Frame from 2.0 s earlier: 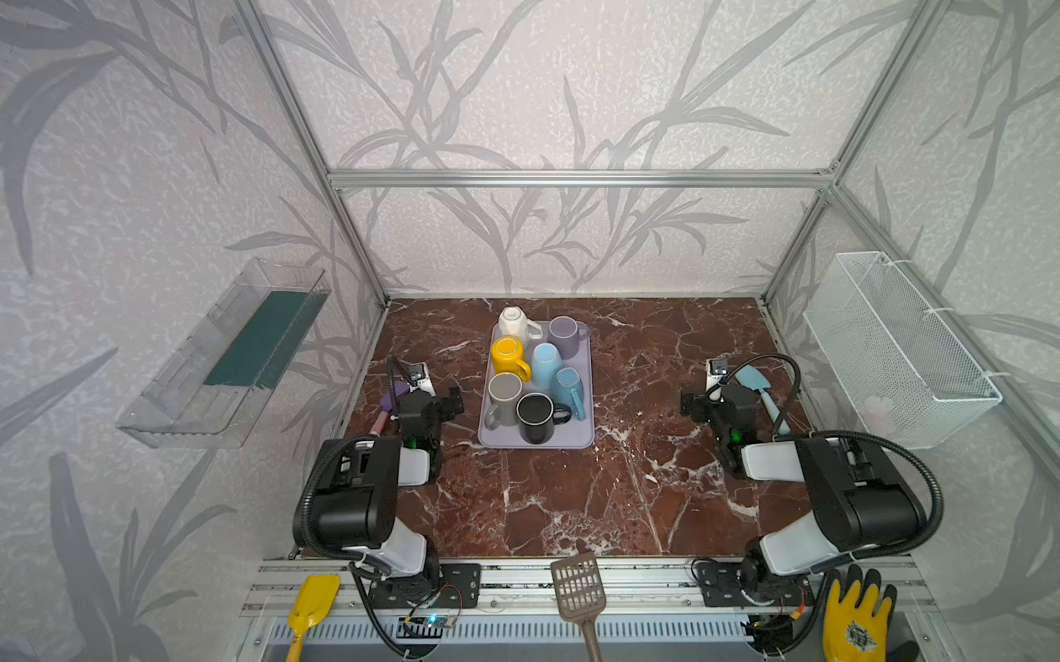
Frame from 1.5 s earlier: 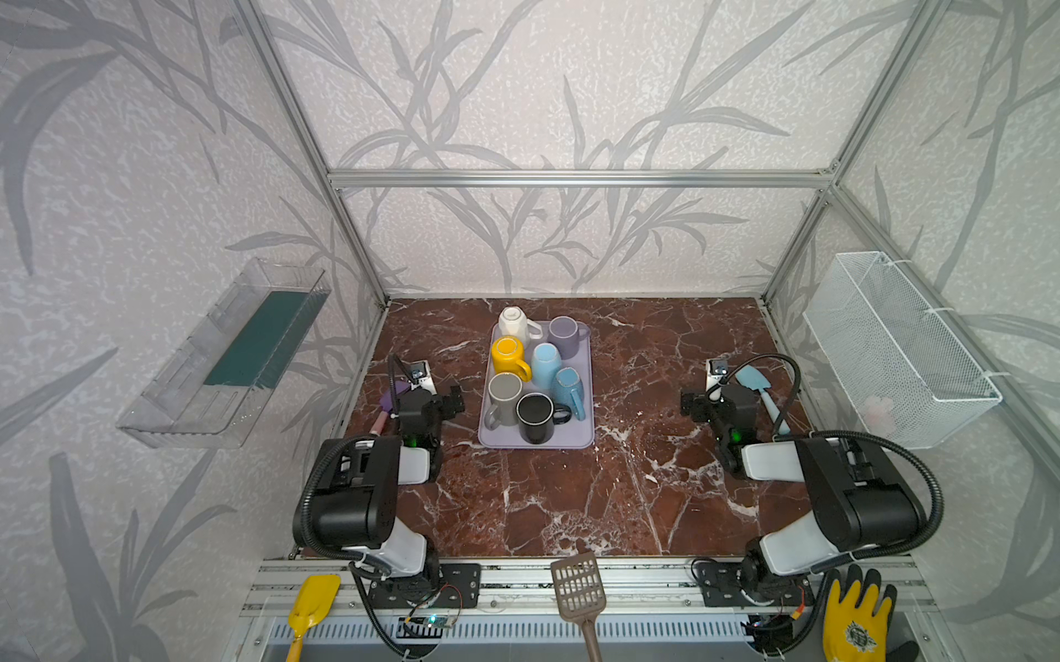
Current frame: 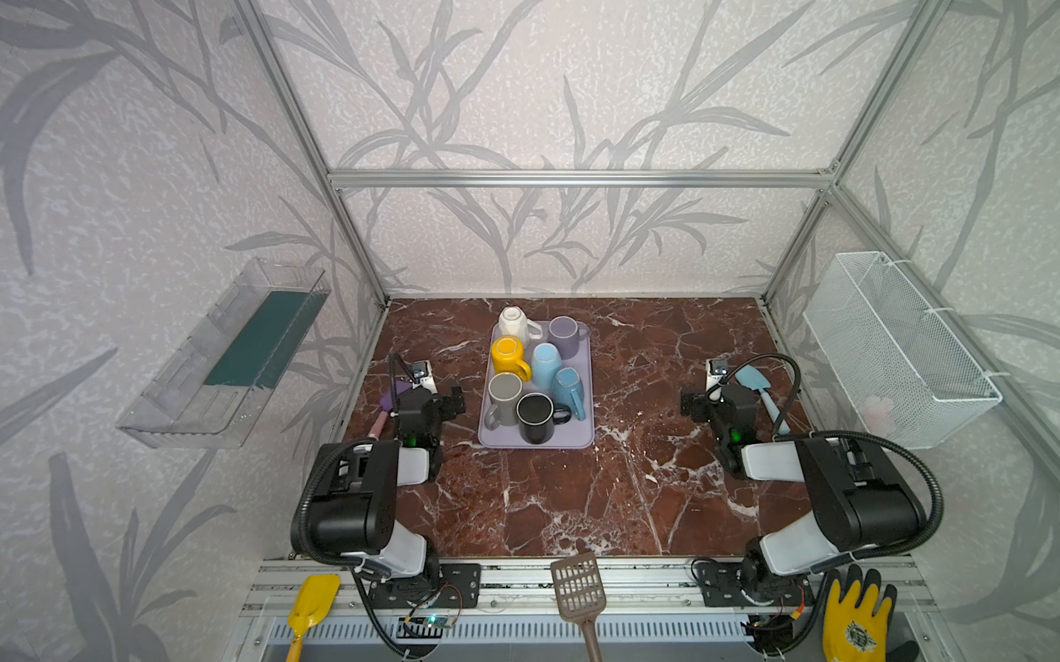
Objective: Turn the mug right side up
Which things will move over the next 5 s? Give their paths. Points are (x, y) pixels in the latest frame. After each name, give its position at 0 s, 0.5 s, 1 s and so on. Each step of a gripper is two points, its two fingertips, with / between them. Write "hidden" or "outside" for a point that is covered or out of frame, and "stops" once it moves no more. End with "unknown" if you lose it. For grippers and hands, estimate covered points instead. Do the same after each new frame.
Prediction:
robot's left gripper: (415, 389)/(454, 383) (415, 356)/(458, 350) (433, 383)/(477, 374) (450, 411)/(494, 407) (458, 413)/(501, 414) (461, 418)/(504, 421) stops
robot's right gripper: (685, 386)/(725, 384) (694, 375)/(736, 375) (675, 372)/(717, 368) (609, 394)/(643, 384) (580, 398)/(603, 392) (570, 405)/(588, 398) (566, 402)/(581, 397) (570, 403)/(581, 399) stops

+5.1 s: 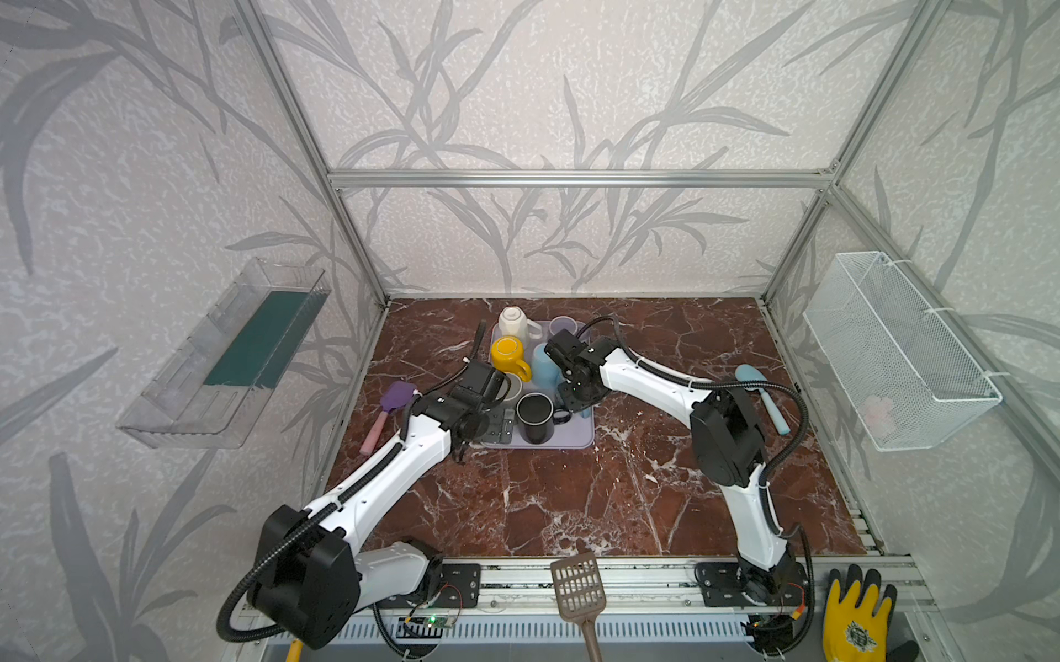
blue flower mug: (568, 392) (568, 391) (571, 383) (578, 371) (589, 354) (595, 338) (591, 323) (590, 309) (587, 305) stops
robot's left gripper: (461, 421)/(504, 427) (461, 419)/(504, 424) (461, 418)/(504, 422) (470, 411)/(514, 412) (485, 390)/(528, 390) (517, 376)/(555, 375) (542, 367)/(572, 367) (557, 352)/(579, 354) (561, 337)/(575, 339) stops
robot's right gripper: (578, 402)/(583, 400) (578, 401)/(584, 399) (582, 397)/(587, 395) (592, 383)/(598, 381) (598, 372)/(603, 372) (597, 355)/(600, 356) (591, 342)/(592, 343) (592, 330)/(592, 331) (587, 329)/(586, 330) (582, 332)/(581, 333) (579, 332)/(578, 332)

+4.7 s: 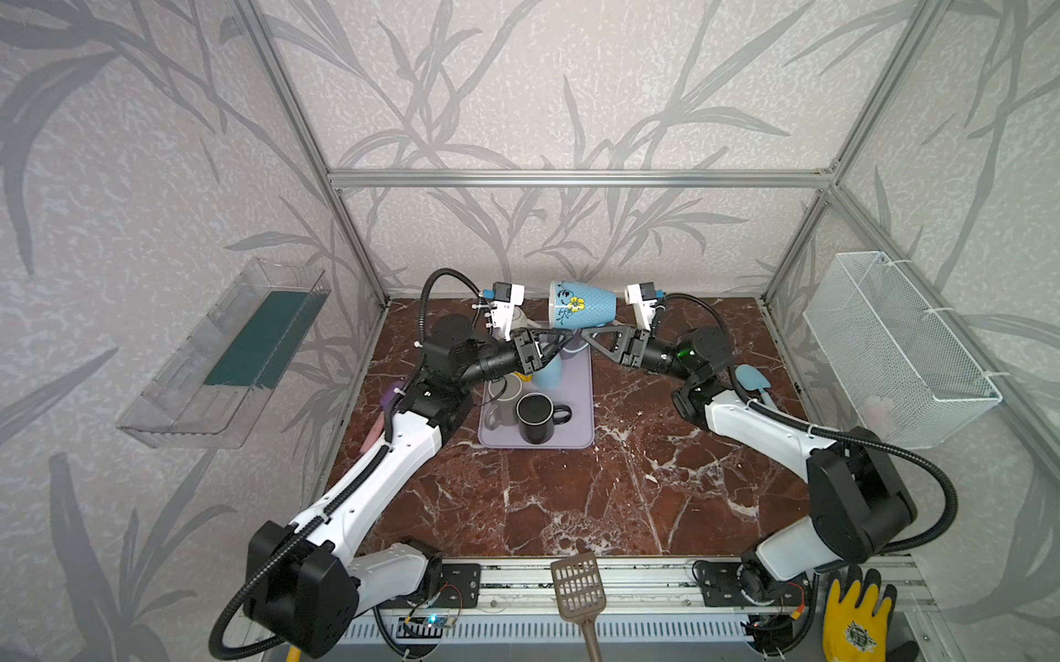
blue flower mug: (581, 308) (578, 306) (576, 307) (572, 310) (563, 315) (535, 320) (496, 323) (463, 329) (452, 334) stops
robot's left gripper: (564, 334)/(571, 334) (563, 334)/(569, 334) (563, 334)/(567, 334) (562, 337)/(564, 337) (553, 338)/(555, 338) (526, 346)/(529, 345) (489, 349)/(494, 348) (454, 348)/(459, 348) (445, 343)/(450, 343) stops
robot's right gripper: (581, 332)/(580, 332) (578, 332)/(576, 332) (576, 332)/(574, 333) (571, 335)/(570, 336) (569, 339)/(568, 339) (573, 350)/(576, 350) (586, 363)/(595, 361) (590, 366)/(600, 364) (595, 372)/(607, 369) (598, 377)/(611, 375) (599, 379)/(612, 376)

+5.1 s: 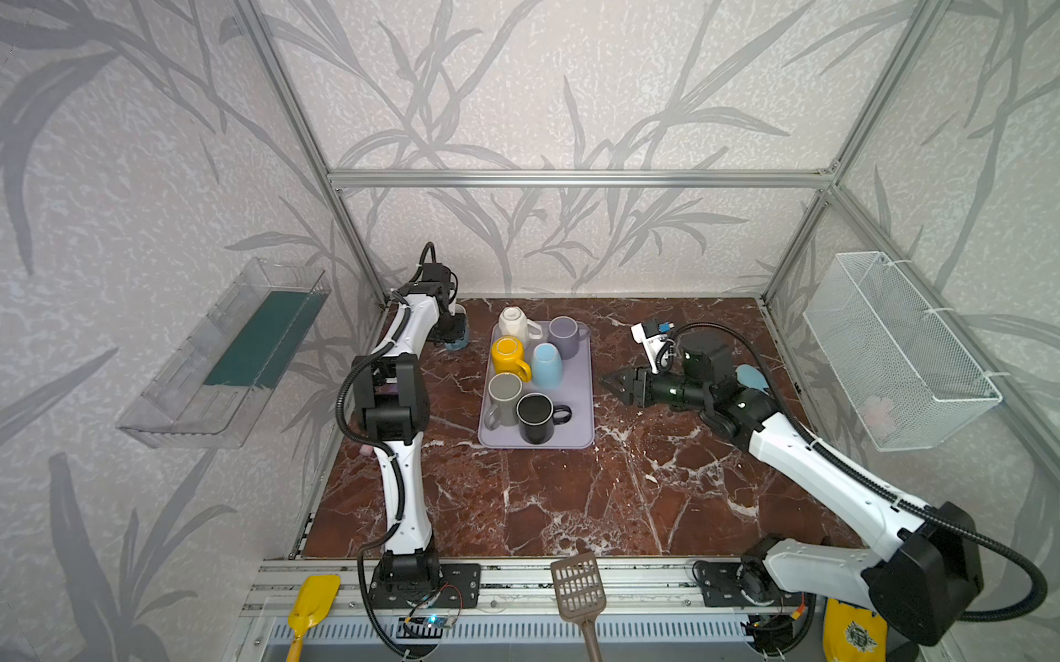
robot's left gripper: (447, 338)/(451, 338) (448, 338)/(452, 338) (451, 338)/(455, 338) (451, 338)/(456, 338) (444, 337)/(461, 337) (440, 339)/(462, 339) (443, 334)/(466, 330) (458, 361)/(479, 354) stops
robot's right gripper: (599, 379)/(612, 376) (600, 379)/(613, 376) (600, 380)/(613, 376) (600, 380)/(614, 376) (602, 378)/(616, 375) (603, 383)/(619, 379) (590, 395)/(609, 392) (586, 404)/(601, 401) (588, 411)/(599, 409) (590, 416)/(596, 415) (593, 419)/(595, 419)

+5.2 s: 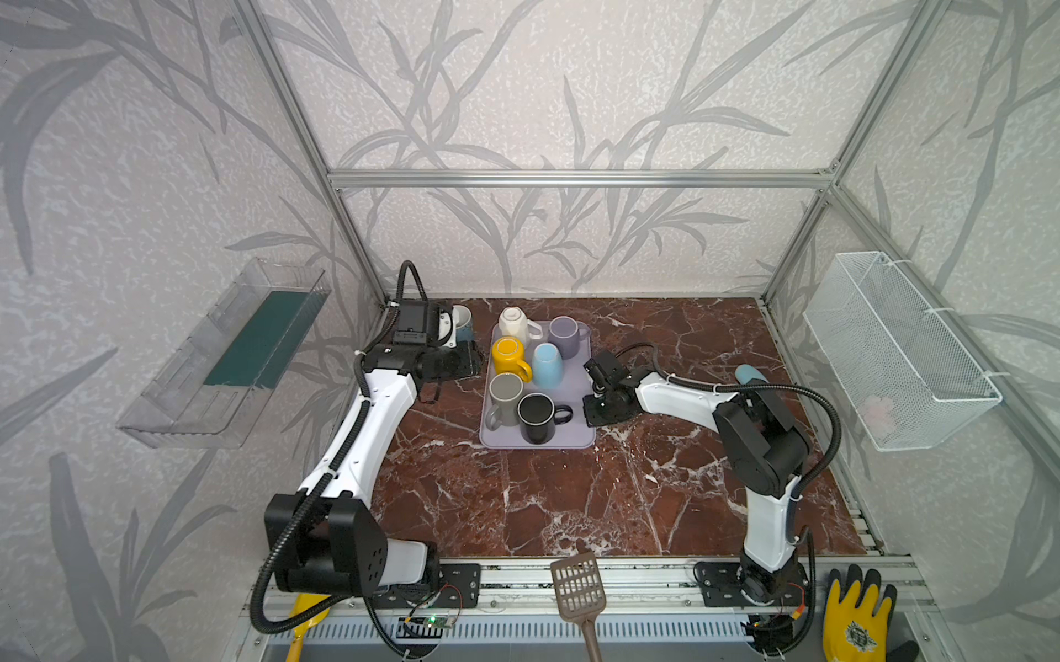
black mug: (540, 417) (560, 445) (581, 472) (601, 500) (601, 500) (601, 500) (601, 500) (599, 500) (591, 496) (592, 496) (598, 487)
lavender tray: (540, 387) (559, 411) (577, 435) (596, 458) stops
white mug: (517, 324) (534, 344) (551, 364) (568, 384) stops
purple mug: (565, 336) (584, 356) (603, 376) (623, 396) stops
yellow mug: (510, 357) (528, 380) (545, 403) (563, 425) stops
plain light blue mug: (548, 364) (567, 387) (586, 410) (605, 434) stops
gray mug: (505, 399) (524, 425) (543, 451) (561, 477) stops
robot's left gripper: (462, 363)/(484, 359) (466, 364)/(488, 361) (473, 366)/(495, 363) (476, 368)/(498, 366) (478, 381)/(500, 378) (478, 387)/(500, 384) stops
robot's right gripper: (595, 420)/(597, 420) (626, 441)/(627, 441) (650, 481)/(651, 480) (660, 503)/(662, 503) (662, 501)/(675, 498) (645, 492)/(659, 483) (623, 508)/(640, 485) (615, 508)/(630, 481) (608, 510)/(620, 485) (611, 511)/(620, 493) (620, 506)/(624, 499)

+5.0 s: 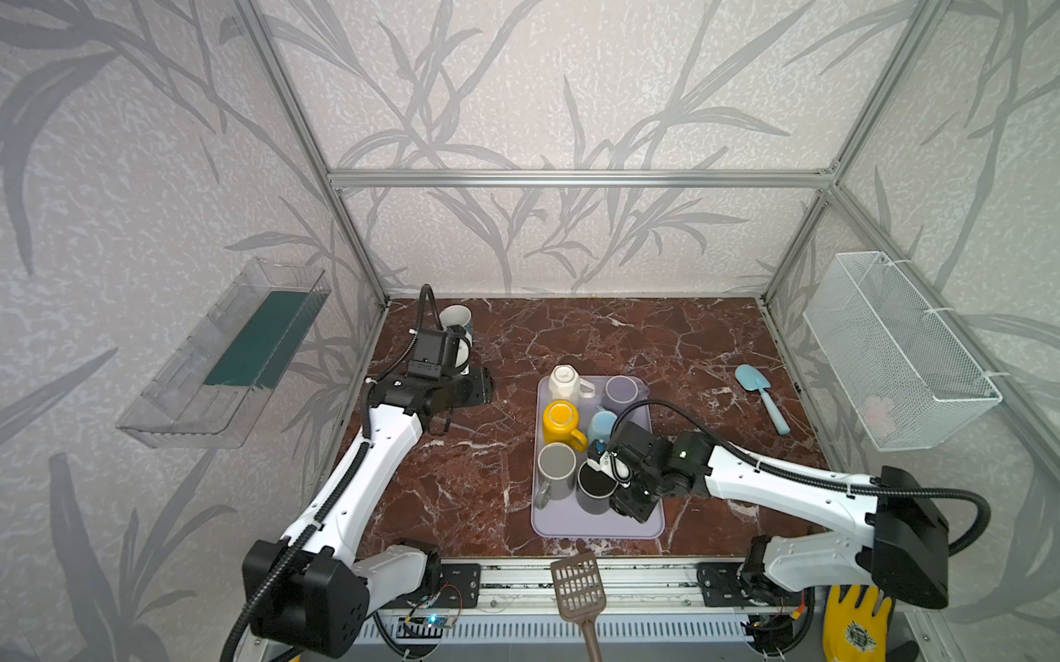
black mug: (598, 487) (609, 477) (608, 474) (606, 470) (606, 465) (606, 449) (603, 409) (588, 376) (569, 349) (557, 330) (552, 319)
robot's left gripper: (471, 388)/(494, 385) (472, 388)/(495, 385) (472, 388)/(495, 385) (472, 388)/(495, 385) (472, 388)/(495, 385) (473, 388)/(496, 385) (476, 389)/(499, 385) (492, 384)/(512, 381) (514, 374)/(530, 369) (526, 361)/(538, 357) (534, 353)/(543, 349)
robot's right gripper: (620, 506)/(624, 499) (632, 496)/(643, 486) (626, 489)/(636, 480) (623, 485)/(628, 481) (624, 486)/(628, 482) (627, 469)/(632, 464) (618, 427)/(623, 424) (602, 397)/(606, 396) (579, 371)/(582, 371) (566, 347)/(567, 348) (561, 342)/(561, 343)

